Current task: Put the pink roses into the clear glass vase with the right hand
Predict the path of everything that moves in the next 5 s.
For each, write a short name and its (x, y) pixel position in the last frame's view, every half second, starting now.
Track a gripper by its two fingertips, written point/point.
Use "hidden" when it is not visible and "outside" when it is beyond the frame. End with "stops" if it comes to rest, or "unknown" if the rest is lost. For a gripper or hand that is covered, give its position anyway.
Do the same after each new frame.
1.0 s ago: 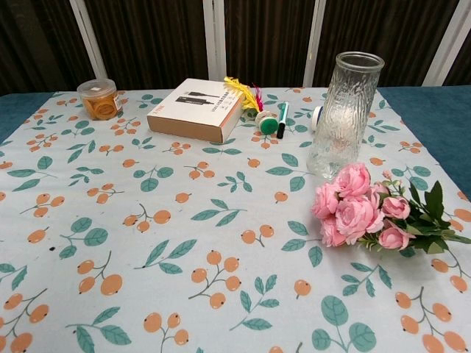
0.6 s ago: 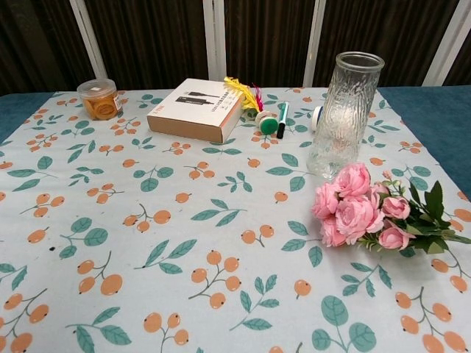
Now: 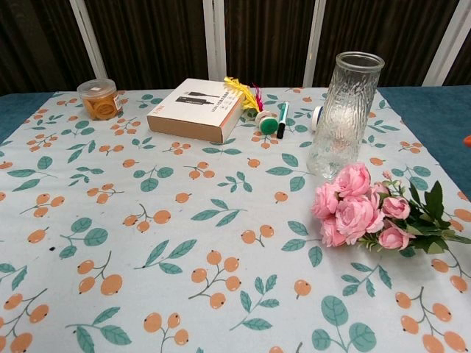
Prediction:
pink rose bouquet: (383, 213) (381, 211) (380, 207) (381, 203) (428, 65) hidden (437, 0) (398, 0) (390, 0) (372, 11) (361, 29)
gripper with orange fingertips: (464, 141)/(470, 221) (381, 172)/(411, 257) (353, 164)/(369, 240) (357, 184)/(366, 227) (401, 47)/(409, 77) outside outside outside outside outside (335, 0)/(331, 0)

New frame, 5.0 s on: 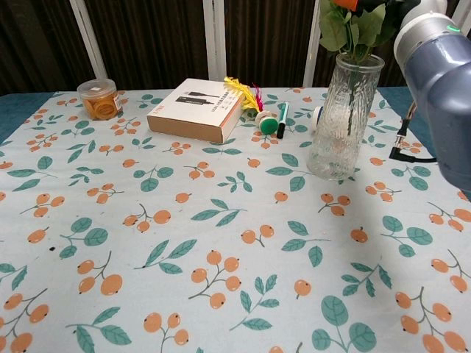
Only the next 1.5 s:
pink rose bouquet: (361, 29) (358, 38) (359, 40) (365, 46)
gripper with orange fingertips: (335, 0)/(331, 0) (329, 0)/(328, 10) (335, 0)/(346, 7) (370, 3)/(396, 22)

